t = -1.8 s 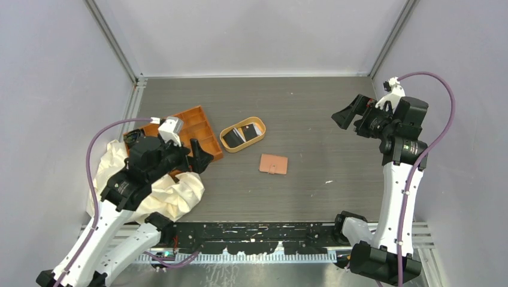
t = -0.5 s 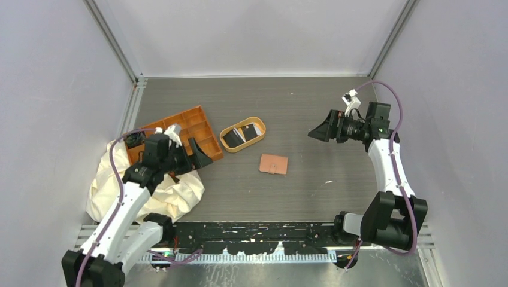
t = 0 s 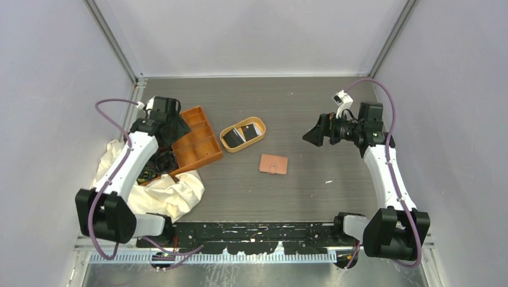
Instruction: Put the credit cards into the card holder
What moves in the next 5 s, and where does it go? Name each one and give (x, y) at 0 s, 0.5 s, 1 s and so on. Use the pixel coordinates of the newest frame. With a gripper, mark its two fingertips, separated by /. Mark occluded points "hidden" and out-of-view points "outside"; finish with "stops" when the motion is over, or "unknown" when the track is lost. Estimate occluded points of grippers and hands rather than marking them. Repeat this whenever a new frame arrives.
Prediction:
brown leather card holder: (274, 164) (274, 164) (274, 164) (274, 164) (274, 164) (274, 164) (274, 164) (269, 167) (268, 167) (261, 170) (259, 167)
robot's left gripper: (176, 140)/(187, 132) (181, 146)/(190, 138) (184, 145)/(192, 137) (186, 146)/(194, 139) (182, 135)/(195, 129) (245, 146)/(255, 151) (245, 165)/(255, 168) (237, 169)/(246, 169) (239, 179)/(248, 178) (241, 180)/(248, 179) (238, 174)/(248, 176)
robot's right gripper: (304, 136)/(319, 132) (305, 137)/(320, 131) (305, 138)/(320, 132) (305, 138)/(320, 133) (304, 139)/(319, 133) (297, 156)/(307, 145) (281, 160)/(292, 152) (280, 168)/(285, 165) (277, 170)/(285, 166) (275, 170)/(275, 170) (272, 170)/(272, 170)

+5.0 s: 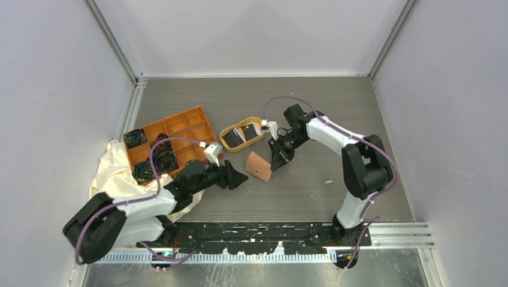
brown leather card holder: (259, 166) (263, 180) (265, 185) (264, 184) (268, 184) (268, 181) (267, 177) (267, 179) (268, 184) stops
robot's left gripper: (237, 173)/(247, 176) (236, 173)/(244, 184) (252, 176)/(257, 191) (260, 181)/(261, 182) (266, 180)/(267, 180) (268, 179)/(269, 178) (265, 180)/(265, 180) (261, 175)/(262, 175) (269, 181)/(270, 181) stops
robot's right gripper: (272, 169)/(272, 169) (278, 180)/(278, 180) (280, 184)/(280, 183) (282, 185)/(281, 177) (280, 193)/(277, 176) (274, 190)/(272, 180) (272, 186)/(272, 186) (276, 196)/(275, 192) (277, 191)/(274, 178) (275, 192)/(273, 187) (273, 191)/(273, 191)

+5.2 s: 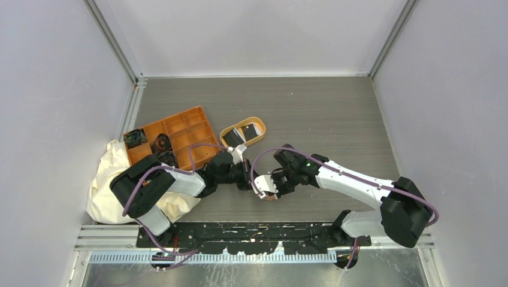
brown leather card holder: (268, 186) (267, 175) (266, 175) (266, 177) (264, 178) (265, 177) (270, 173) (270, 173) (272, 173) stops
robot's left gripper: (266, 184)/(267, 183) (260, 174)/(261, 173) (265, 174)/(265, 173) (265, 172)/(265, 171) (265, 176)/(266, 175) (261, 177)/(264, 174) (249, 174)/(259, 171) (248, 182)/(259, 181) (258, 175)/(270, 172) (266, 171)/(270, 171) (267, 173)/(267, 173)
robot's right gripper: (272, 192)/(272, 192) (272, 198)/(271, 196) (278, 191)/(276, 166) (272, 191)/(270, 174) (269, 190)/(268, 172) (268, 183)/(268, 182) (270, 174)/(270, 173) (273, 173)/(273, 172) (272, 173)/(272, 173) stops

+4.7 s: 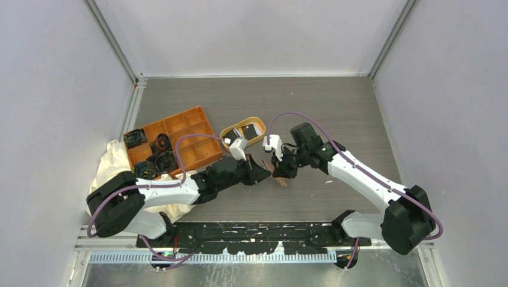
brown leather card holder: (275, 174) (273, 177) (273, 177) (274, 177) (271, 178) (270, 184) (273, 187) (275, 188) (276, 187) (277, 186) (277, 183)
robot's left gripper: (268, 171)/(268, 171) (266, 175)/(266, 175) (264, 177)/(265, 177) (256, 180)/(256, 180) (255, 183)/(256, 183) (257, 185)/(258, 185) (261, 185)/(261, 185) stops
robot's right gripper: (273, 175)/(273, 175) (269, 180)/(272, 169) (274, 166)/(275, 165) (279, 168)/(281, 165) (283, 165)/(294, 152) (272, 180)/(274, 171) (271, 192)/(270, 182) (272, 189)/(274, 171) (270, 196)/(271, 175) (273, 185)/(276, 166) (279, 170)/(284, 156)

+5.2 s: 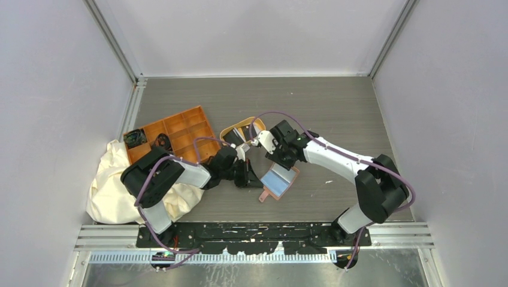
robot's left gripper: (262, 186)/(262, 186) (255, 178)/(259, 178) (230, 155)/(245, 162) (258, 171)/(262, 172) (274, 176)/(276, 176) (278, 172)/(279, 173) (276, 171)/(277, 172) (268, 168)/(272, 169) (240, 155)/(249, 159) (214, 164)/(228, 166) (210, 161)/(223, 160)
robot's right gripper: (283, 166)/(286, 161) (283, 168)/(283, 167) (279, 170)/(279, 169) (278, 170)/(279, 170) (280, 169)/(284, 165) (275, 164)/(275, 163) (284, 169)/(284, 169) (280, 162)/(282, 160) (264, 145)/(274, 131) (234, 133)/(241, 129) (239, 135)/(247, 133)

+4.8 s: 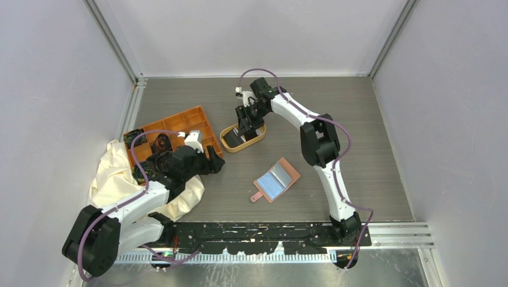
robot's right gripper: (239, 136)/(246, 133) (236, 138)/(244, 136) (231, 137)/(237, 137) (230, 139)/(235, 140) (228, 141)/(233, 141) (224, 141)/(229, 142) (223, 145)/(230, 146) (222, 143)/(228, 145) (229, 137)/(234, 139) (235, 137)/(237, 138) (239, 135)/(241, 135)

